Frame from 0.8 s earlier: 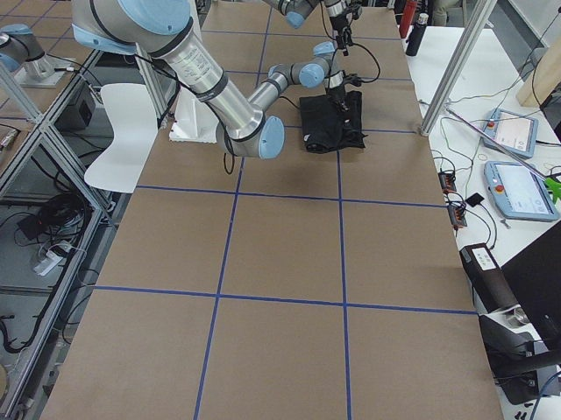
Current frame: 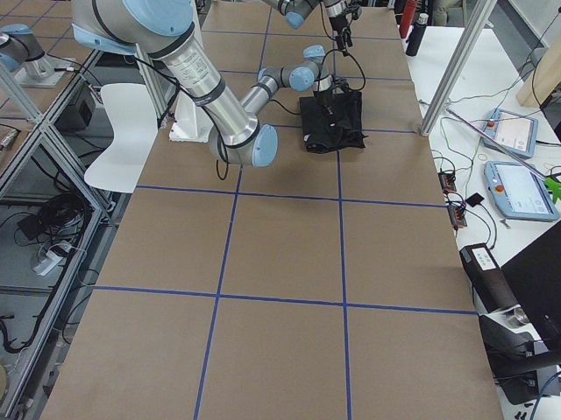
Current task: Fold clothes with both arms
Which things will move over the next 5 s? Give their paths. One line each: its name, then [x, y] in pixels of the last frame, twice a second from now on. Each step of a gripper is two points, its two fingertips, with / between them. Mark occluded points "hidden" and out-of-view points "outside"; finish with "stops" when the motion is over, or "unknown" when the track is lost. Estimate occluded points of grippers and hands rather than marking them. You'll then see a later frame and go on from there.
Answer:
robot's left gripper: [350, 47]/[346, 56] [350, 47]/[346, 56] [350, 45]/[346, 54] [344, 41]/[339, 50] [330, 25]/[323, 35] [327, 9]/[320, 20] outside/[318, 3] outside outside stops
robot's right gripper: [330, 126]/[333, 130] [346, 135]/[349, 139] [365, 139]/[367, 142] [363, 122]/[367, 132] [345, 126]/[350, 140] [323, 169]/[330, 188] [290, 235]/[297, 261] [259, 275]/[262, 305] [258, 270]/[260, 300] [266, 256]/[268, 285] [262, 261]/[264, 290]

